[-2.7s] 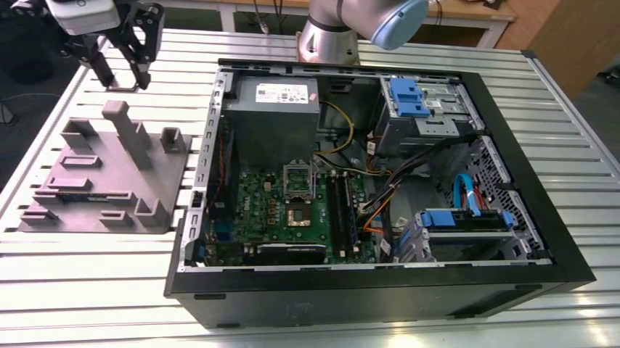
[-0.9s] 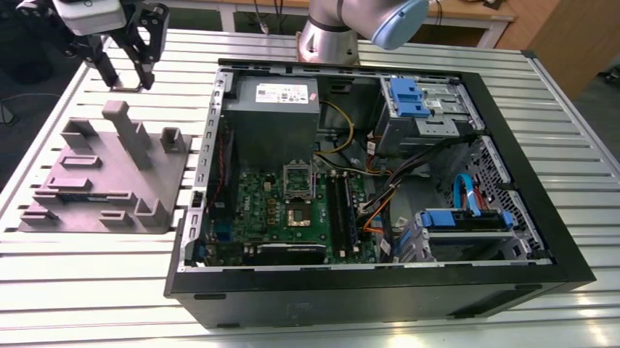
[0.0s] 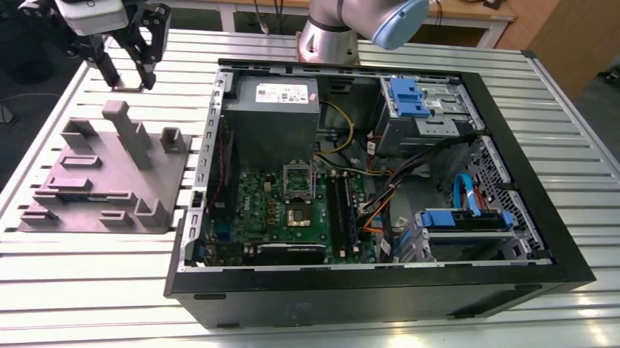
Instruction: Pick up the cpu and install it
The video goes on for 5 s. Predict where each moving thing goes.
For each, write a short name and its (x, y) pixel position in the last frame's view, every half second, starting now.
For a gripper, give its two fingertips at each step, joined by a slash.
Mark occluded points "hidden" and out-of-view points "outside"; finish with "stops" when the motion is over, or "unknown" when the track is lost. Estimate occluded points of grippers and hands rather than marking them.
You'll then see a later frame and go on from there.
silver square CPU: (129, 82) (131, 82) (133, 82) (135, 82) (137, 82) (139, 82) (141, 82) stops
gripper: (151, 90)/(120, 89) (153, 90)/(122, 89) (156, 90)/(125, 89) (158, 90)/(127, 89) (159, 90)/(128, 89) (161, 90)/(130, 89) (162, 90)/(131, 89) stops

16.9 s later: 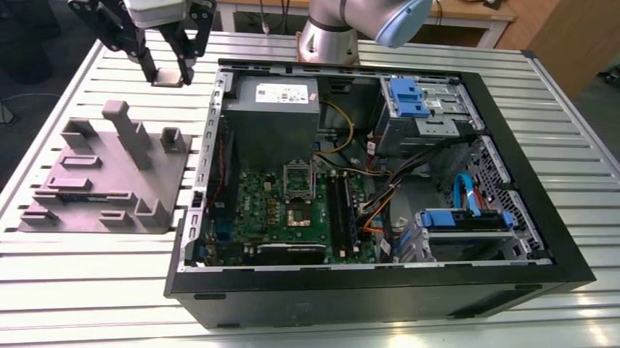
silver square CPU: (168, 77) (169, 77) (171, 77) (172, 77) (174, 77) (175, 77) (176, 77) stops

